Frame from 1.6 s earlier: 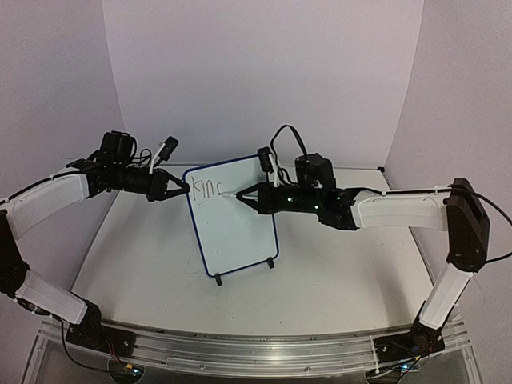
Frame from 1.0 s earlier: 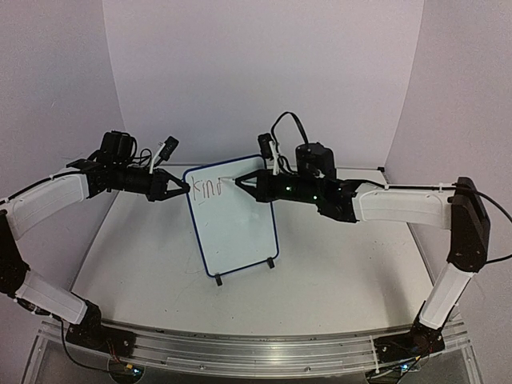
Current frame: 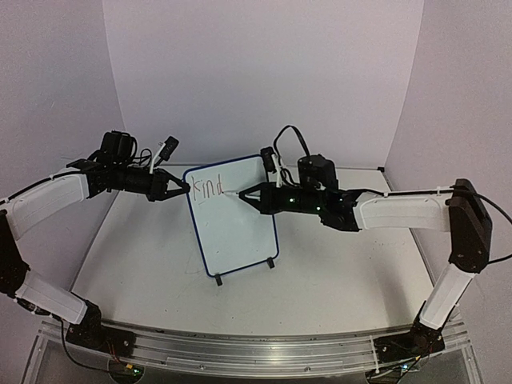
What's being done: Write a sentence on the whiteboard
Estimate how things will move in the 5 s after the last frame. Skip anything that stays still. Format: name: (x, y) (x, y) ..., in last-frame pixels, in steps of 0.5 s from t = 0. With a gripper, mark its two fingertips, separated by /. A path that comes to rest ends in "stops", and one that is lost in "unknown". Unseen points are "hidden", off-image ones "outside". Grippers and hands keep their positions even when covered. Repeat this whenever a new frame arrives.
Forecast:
white marker with red tip: (242, 195) (244, 189) (246, 186) (245, 190) (245, 196) (245, 191) (248, 183) (252, 190) (257, 191) stops
right gripper: (239, 193)/(239, 197) (241, 187)/(241, 191) (243, 183)/(243, 187) (243, 188)/(242, 192) (242, 193)/(242, 198) (242, 188)/(242, 192) (247, 180)/(246, 185) (250, 188)/(249, 192) stops

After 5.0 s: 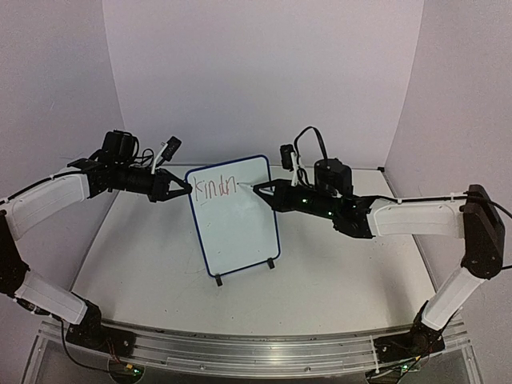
white marker with red tip: (256, 189) (258, 186) (259, 180) (256, 182) (257, 193) (265, 188) (269, 184) (267, 182) (265, 182) (264, 189) (267, 193)
right gripper: (254, 186)/(253, 190) (256, 183)/(255, 188) (256, 177)/(256, 182) (254, 179)/(253, 184) (256, 190)/(255, 194) (263, 185)/(262, 190) (268, 181)/(267, 185) (265, 179)/(264, 183) (262, 179)/(262, 184) (262, 186)/(262, 190) (266, 191)/(265, 196)

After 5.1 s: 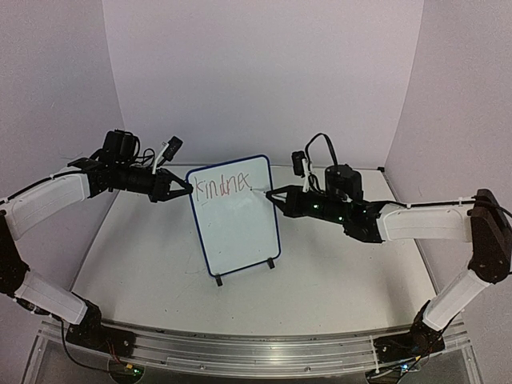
white marker with red tip: (268, 194) (261, 197) (271, 183) (274, 180) (271, 184) (273, 189) (277, 194) (275, 194) (269, 202) (258, 210) (242, 218)
right gripper: (266, 192)/(266, 197) (260, 195)/(259, 199) (270, 180)/(269, 184) (273, 177)/(272, 181) (270, 182)/(269, 186) (272, 187)/(271, 191) (276, 191)/(275, 196) (274, 192)/(273, 196) (267, 200)/(266, 204) (256, 208)/(255, 212) (240, 216)/(240, 220)

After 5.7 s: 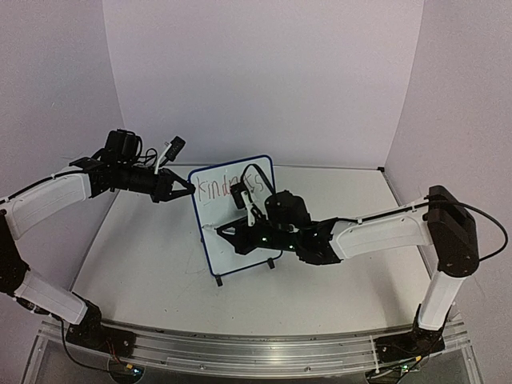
white marker with red tip: (219, 230) (220, 233) (220, 237) (223, 239) (231, 229) (230, 220) (230, 220) (232, 225) (234, 231) (237, 236) (237, 237)
right gripper: (217, 229)/(217, 233) (218, 231)/(218, 236) (218, 234)/(218, 239) (221, 236)/(222, 240) (229, 227)/(229, 232) (228, 218)/(228, 223) (228, 218)/(228, 222) (230, 223)/(231, 227) (233, 230)/(233, 234) (235, 235)/(236, 239) (236, 235)/(236, 239)

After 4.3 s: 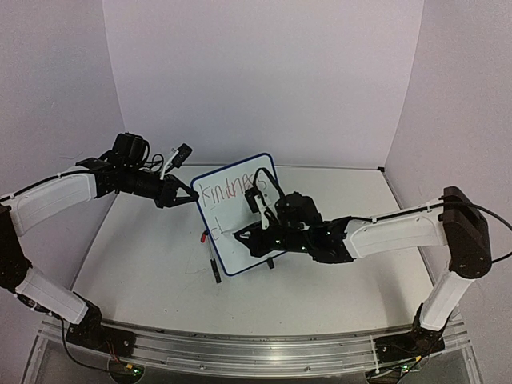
white marker with red tip: (236, 235) (238, 238) (237, 236) (235, 232) (237, 228) (240, 229) (243, 232) (253, 227) (257, 223) (250, 223) (248, 223)
right gripper: (234, 234)/(235, 238) (236, 236)/(236, 240) (235, 234)/(235, 238) (234, 230)/(234, 234) (235, 226)/(236, 230) (238, 227)/(239, 232) (242, 230)/(242, 235) (251, 225)/(251, 230) (255, 221)/(255, 226) (248, 222)/(248, 226) (246, 220)/(246, 225)

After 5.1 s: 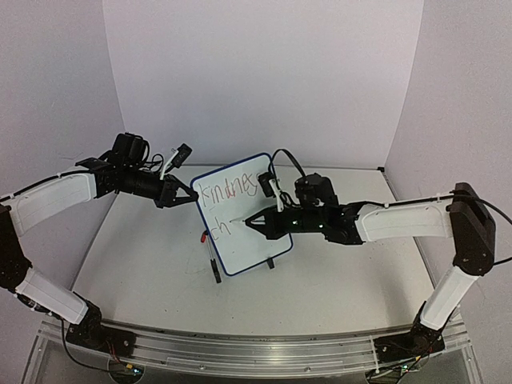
white marker with red tip: (248, 222) (250, 229) (251, 229) (251, 224) (251, 225) (253, 222) (255, 220) (257, 221) (258, 226) (258, 226) (257, 221)
right gripper: (246, 220)/(246, 225) (247, 227)/(247, 231) (249, 227)/(249, 231) (249, 222)/(249, 226) (249, 222)/(249, 227) (251, 220)/(251, 225) (253, 218)/(253, 222) (254, 219)/(254, 223) (256, 224)/(256, 228) (255, 224)/(255, 229) (254, 218)/(254, 223)

